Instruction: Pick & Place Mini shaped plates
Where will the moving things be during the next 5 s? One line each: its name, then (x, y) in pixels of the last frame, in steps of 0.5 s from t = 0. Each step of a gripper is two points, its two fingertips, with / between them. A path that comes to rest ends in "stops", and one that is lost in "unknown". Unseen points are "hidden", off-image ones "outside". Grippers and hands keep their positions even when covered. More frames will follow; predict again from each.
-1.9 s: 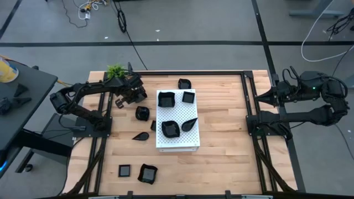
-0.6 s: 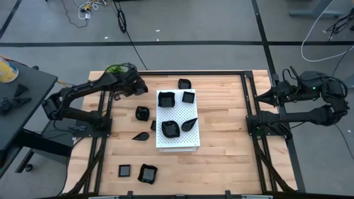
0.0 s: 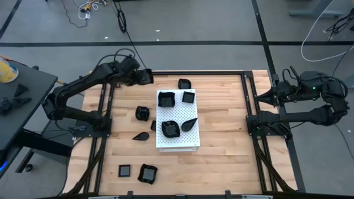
black wavy square bowl: (144, 77) (152, 75) (158, 86) (163, 94) (165, 96) (167, 98) stops
robot's left gripper: (139, 81)/(139, 81) (145, 79)/(145, 79) (150, 89)/(151, 89) (155, 98)/(155, 98) (159, 101)/(159, 101) (160, 101)/(160, 101) (159, 101)/(160, 101) (159, 101)/(161, 101) (157, 102)/(160, 101) (156, 108)/(158, 109) (155, 111)/(156, 114)

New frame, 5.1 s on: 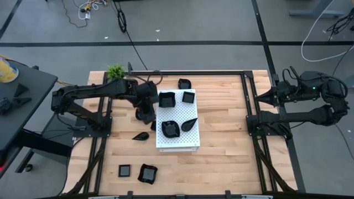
robot's left gripper: (154, 113)/(155, 116) (144, 120)/(145, 123) (134, 118)/(137, 119) (131, 112)/(134, 113) (132, 111)/(135, 111) (132, 110)/(138, 111) (134, 111)/(140, 112) (136, 112)/(141, 113) (137, 112)/(140, 113) (138, 113)/(139, 114) (139, 114)/(139, 114)

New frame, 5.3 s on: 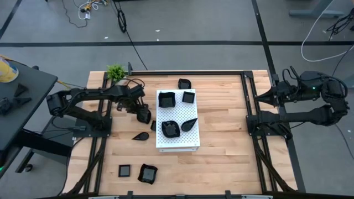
black rounded bowl: (144, 116) (144, 114) (143, 113) (144, 112) (145, 112) (147, 113) (148, 120) (158, 122) (163, 125) (168, 127) (170, 129)
robot's left gripper: (139, 113)/(139, 113) (139, 114)/(139, 114) (139, 110)/(139, 110) (137, 107)/(138, 107) (140, 104)/(140, 104) (141, 110)/(141, 110) (141, 116)/(141, 116) (152, 120)/(152, 120) (160, 127)/(160, 127) (163, 128)/(163, 128) (163, 129)/(163, 129)

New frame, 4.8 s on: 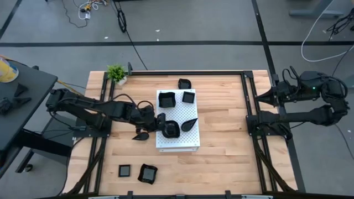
robot's left gripper: (163, 129)/(163, 129) (163, 128)/(164, 128) (163, 128)/(163, 128) (161, 129)/(164, 128) (161, 131)/(164, 130) (157, 139)/(160, 140) (149, 136)/(152, 138) (142, 132)/(145, 133) (143, 125)/(146, 125) (146, 122)/(149, 122) (149, 124)/(152, 125)

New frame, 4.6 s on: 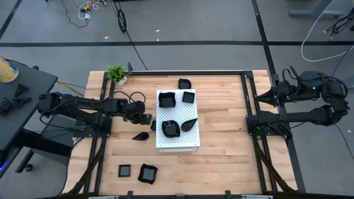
robot's left gripper: (146, 122)/(149, 123) (149, 124)/(152, 125) (149, 124)/(152, 125) (149, 124)/(152, 125) (149, 124)/(152, 124) (145, 126)/(148, 126) (147, 124)/(150, 124) (151, 123)/(153, 123) (150, 125)/(153, 125) stops

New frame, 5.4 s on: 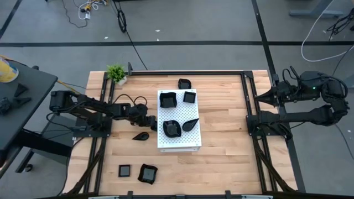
small black square plate: (156, 126) (156, 126) (155, 126) (151, 126) (146, 122) (146, 113) (149, 102) (165, 93) (180, 91) (190, 90) (192, 92)
robot's left gripper: (153, 125)/(155, 125) (154, 125)/(154, 125) (155, 124)/(155, 124) (148, 125)/(149, 125) (142, 122)/(142, 122) (142, 112)/(142, 112) (143, 101)/(143, 101) (162, 90)/(162, 90) (176, 89)/(176, 89) (186, 88)/(186, 88) (189, 92)/(189, 92)

